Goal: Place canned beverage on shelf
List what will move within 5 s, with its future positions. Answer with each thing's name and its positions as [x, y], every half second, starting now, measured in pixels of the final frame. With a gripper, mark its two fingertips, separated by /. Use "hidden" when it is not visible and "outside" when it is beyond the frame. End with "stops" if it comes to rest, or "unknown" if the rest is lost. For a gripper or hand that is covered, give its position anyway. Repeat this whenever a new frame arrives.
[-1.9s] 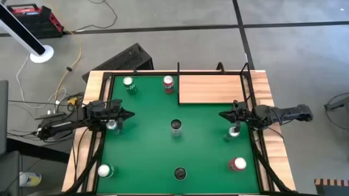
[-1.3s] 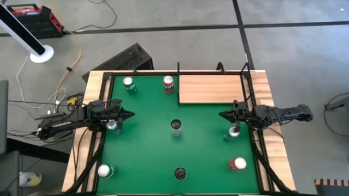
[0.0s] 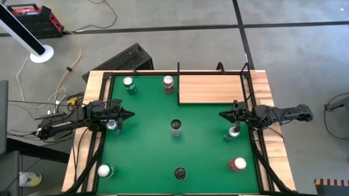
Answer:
robot's left gripper: [135, 115]/[135, 115] [135, 115]/[135, 115] [135, 111]/[135, 111] [135, 107]/[135, 107] [137, 104]/[137, 104] [145, 92]/[145, 92] [140, 75]/[141, 75] [154, 70]/[160, 77] [169, 70]/[172, 81] [170, 72]/[172, 83] [170, 77]/[172, 88]
robot's right gripper: [219, 114]/[219, 113] [219, 114]/[219, 113] [219, 112]/[219, 112] [224, 102]/[224, 102] [220, 99]/[220, 98] [203, 103]/[203, 102] [185, 109]/[185, 108] [186, 110]/[186, 109] [191, 105]/[191, 104] [191, 98]/[191, 97] [191, 97]/[191, 96]

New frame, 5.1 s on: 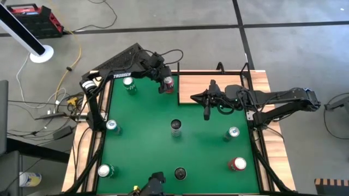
red soda can: [168, 84] [167, 84] [165, 70] [176, 64] [190, 75] [195, 86] [193, 89] stops
robot's left gripper: [170, 77]/[172, 88] [170, 79]/[171, 86] [164, 62]/[167, 71] [174, 55]/[177, 65] [196, 66]/[198, 76] [198, 80]/[199, 89] [196, 82]/[197, 90] [195, 85]/[196, 93] [195, 82]/[198, 94] [198, 71]/[201, 84] [177, 57]/[179, 65]
robot's right gripper: [191, 97]/[191, 96] [191, 98]/[191, 97] [191, 98]/[191, 97] [192, 97]/[192, 96] [204, 86]/[204, 85] [212, 80]/[212, 80] [209, 84]/[210, 84] [206, 86]/[207, 86] [206, 87]/[206, 87] [205, 93]/[205, 93] [195, 101]/[195, 101]

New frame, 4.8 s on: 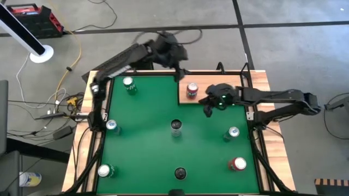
red soda can: [192, 91] [192, 91] [192, 89] [191, 86] [191, 82] [191, 82] [188, 79] stops
robot's left gripper: [188, 60]/[190, 72] [162, 64]/[162, 64] [150, 71]/[150, 71] [150, 72]/[150, 72] [150, 72]/[150, 72] [149, 72]/[149, 72] [149, 73]/[149, 73] [149, 74]/[149, 74] stops
robot's right gripper: [198, 101]/[198, 101] [192, 98]/[192, 98] [192, 95]/[192, 95] [191, 89]/[191, 89] [193, 86]/[193, 86] [195, 87]/[195, 87] [190, 83]/[190, 83] [188, 82]/[189, 81] [189, 79]/[189, 79] [196, 95]/[196, 95] [213, 137]/[213, 137]

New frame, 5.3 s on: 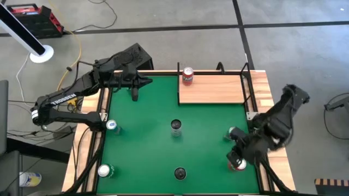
red soda can: [237, 164] [237, 164] [237, 164] [237, 164] [237, 164] [236, 164] [231, 163] [224, 160] [217, 158] [209, 129] [203, 95]
robot's left gripper: [153, 80]/[153, 80] [150, 97]/[150, 97] [149, 92]/[149, 92] [150, 90]/[150, 90] [150, 91]/[150, 91] [150, 92]/[150, 92] [150, 92]/[150, 92] [150, 92]/[150, 92] [150, 97]/[150, 97] [149, 99]/[149, 99] [149, 86]/[149, 86]
robot's right gripper: [231, 156]/[231, 156] [241, 164]/[245, 162] [239, 164]/[250, 155] [237, 167]/[248, 157] [239, 164]/[249, 154] [234, 168]/[244, 158] [233, 169]/[244, 159] [232, 168]/[241, 161] [220, 162]/[230, 155] [201, 129]/[210, 123] [203, 96]/[210, 88]

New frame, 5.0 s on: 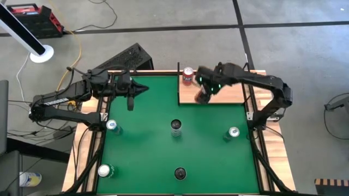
red soda can: [202, 95] [206, 93] [206, 93] [206, 93] [206, 93] [205, 93] [204, 93] [200, 94] [197, 93] [197, 92] [196, 91]
robot's right gripper: [203, 98]/[210, 90] [206, 92]/[211, 84] [204, 95]/[211, 85] [209, 89]/[217, 80] [214, 89]/[220, 87] [217, 88]/[217, 87] [212, 88]/[212, 88] [206, 92]/[206, 92] [205, 100]/[205, 100] [200, 97]/[200, 97] [205, 91]/[205, 91]

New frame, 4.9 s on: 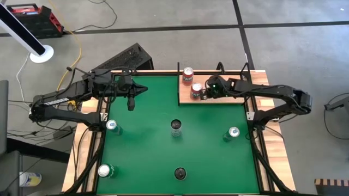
red soda can: [196, 91] [195, 91] [194, 91] [192, 91] [192, 91] [191, 91] [190, 91] stops
robot's left gripper: [148, 89]/[148, 89] [148, 89]/[148, 89] [148, 88]/[148, 88] [148, 88]/[148, 88] [148, 88]/[148, 88] [148, 88]/[148, 88] [148, 88]/[148, 88] [148, 88]/[148, 88] [148, 88]/[148, 88] [147, 90]/[147, 90] [134, 102]/[134, 102]
robot's right gripper: [204, 93]/[205, 93] [202, 89]/[203, 89] [201, 89]/[201, 89] [199, 89]/[199, 89] [200, 92]/[200, 92] [198, 90]/[198, 90] [197, 88]/[197, 88] [198, 90]/[198, 90] [196, 90]/[196, 90] [195, 92]/[195, 92] [191, 88]/[191, 88]

